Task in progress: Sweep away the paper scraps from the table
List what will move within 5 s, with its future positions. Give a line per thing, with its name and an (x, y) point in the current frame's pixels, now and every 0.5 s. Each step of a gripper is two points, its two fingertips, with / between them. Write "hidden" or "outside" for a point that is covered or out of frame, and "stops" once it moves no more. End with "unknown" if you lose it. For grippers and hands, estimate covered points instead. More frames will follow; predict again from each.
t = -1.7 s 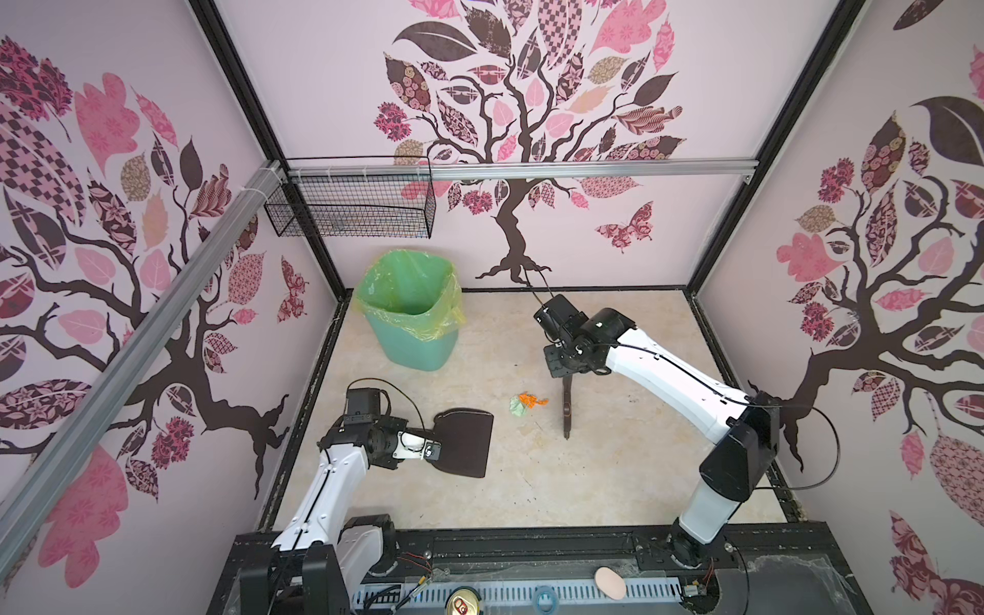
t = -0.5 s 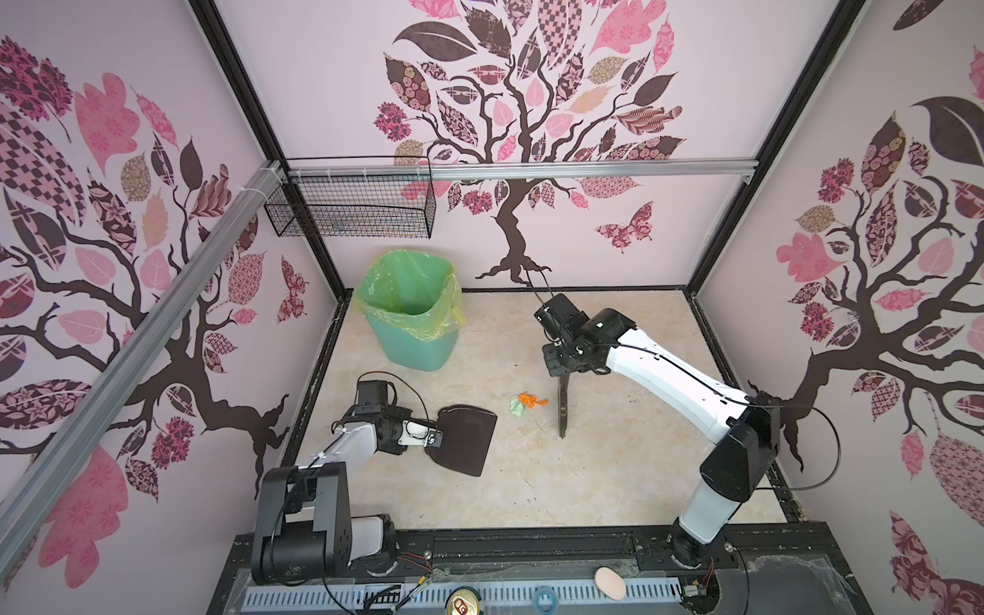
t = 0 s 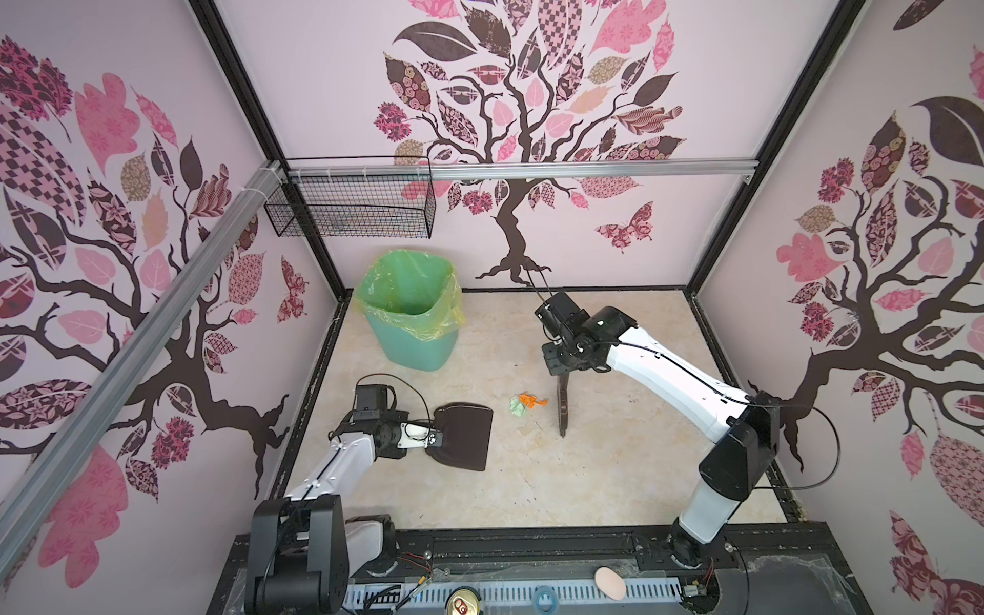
dark brown dustpan: (452, 437) (457, 423) (464, 416) (470, 415) (469, 412) (467, 408) (452, 392) (438, 361) (420, 320) (400, 289) (387, 283)
brown hand brush: (563, 394) (554, 382) (538, 381) (514, 390) (498, 395) (540, 395) (560, 399) (559, 403) (558, 406) (557, 409) (555, 414)
orange paper scrap: (530, 400) (530, 400) (524, 401) (504, 404) (481, 412) (481, 409) (467, 393) (454, 362) (434, 321) (412, 289) (403, 281)
light green paper scrap: (517, 407) (517, 407) (510, 407) (491, 404) (474, 404) (471, 402) (455, 387) (441, 357) (420, 318) (400, 288) (392, 277)
robot's left gripper: (408, 430)/(408, 432) (408, 427)/(408, 429) (422, 418)/(422, 420) (425, 418)/(425, 420) (426, 418)/(426, 419) (423, 418)/(424, 420) (396, 401)/(396, 403) (382, 370)/(382, 372) (359, 335)/(359, 337) (341, 303)/(341, 305) (328, 285)/(328, 287)
robot's right gripper: (556, 360)/(567, 357) (543, 338)/(554, 333) (523, 355)/(533, 349) (497, 364)/(506, 359) (493, 364)/(503, 360) (549, 355)/(560, 352) (560, 370)/(571, 367) (558, 375)/(569, 372) (559, 376)/(569, 373) (558, 379)/(568, 376) (555, 384)/(566, 381)

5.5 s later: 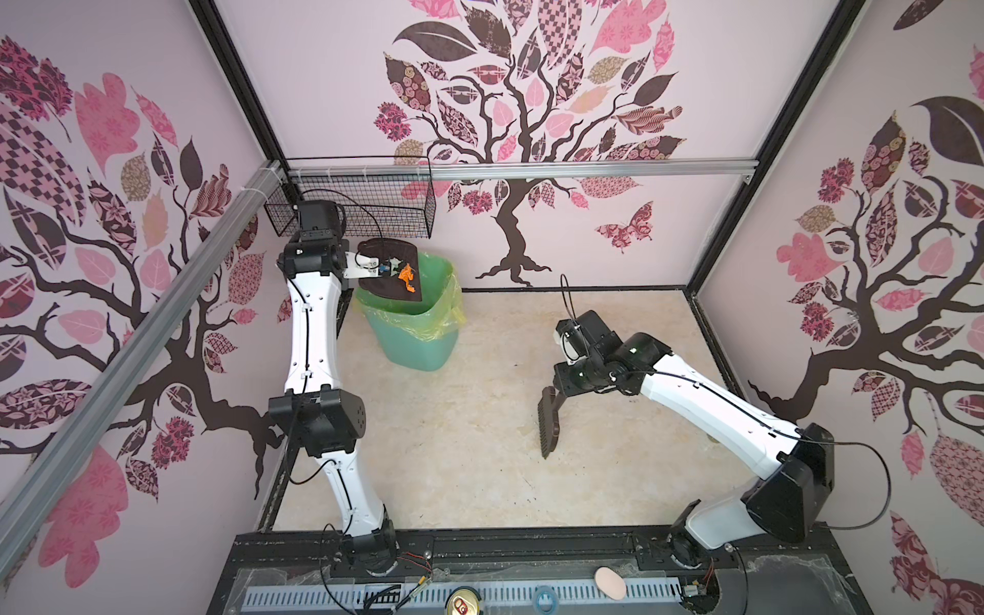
dark brown dustpan: (384, 269) (391, 271) (411, 302) (437, 377) (455, 409) (455, 416) stops
brown hand brush: (552, 412) (552, 412) (553, 413) (555, 414) (560, 415) (560, 416) (564, 413) (580, 392) (573, 387) (581, 395) (585, 402)
robot's left gripper: (328, 264)/(328, 266) (334, 253)/(334, 255) (347, 294)/(347, 296) (377, 392)/(377, 394) (407, 428)/(407, 430) (411, 429)/(411, 431) (412, 431)/(415, 442) (392, 385)/(404, 399) (377, 380)/(395, 383) (379, 378)/(395, 377) (375, 376)/(390, 373)
robot's right gripper: (554, 384)/(564, 382) (554, 385)/(564, 382) (555, 385)/(566, 383) (558, 386)/(569, 384) (562, 388)/(573, 385) (564, 389)/(574, 387) (564, 389)/(575, 387) (598, 365)/(608, 367) (607, 381)/(612, 387) (616, 397)/(622, 404) (624, 418)/(639, 433)

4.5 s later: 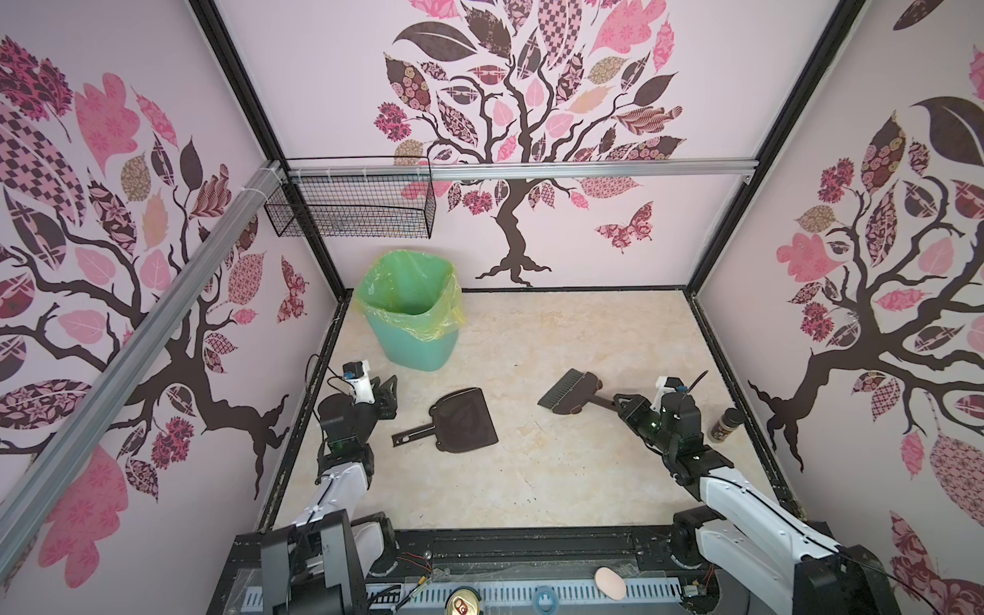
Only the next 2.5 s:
robot's left gripper: (379, 378)/(395, 377) (375, 376)/(390, 373) (392, 369)/(409, 368) (382, 372)/(417, 370) stops
robot's right gripper: (616, 397)/(622, 404) (624, 418)/(639, 433) (635, 423)/(667, 448) (636, 379)/(675, 388) (640, 370)/(678, 378) (638, 362)/(676, 370)

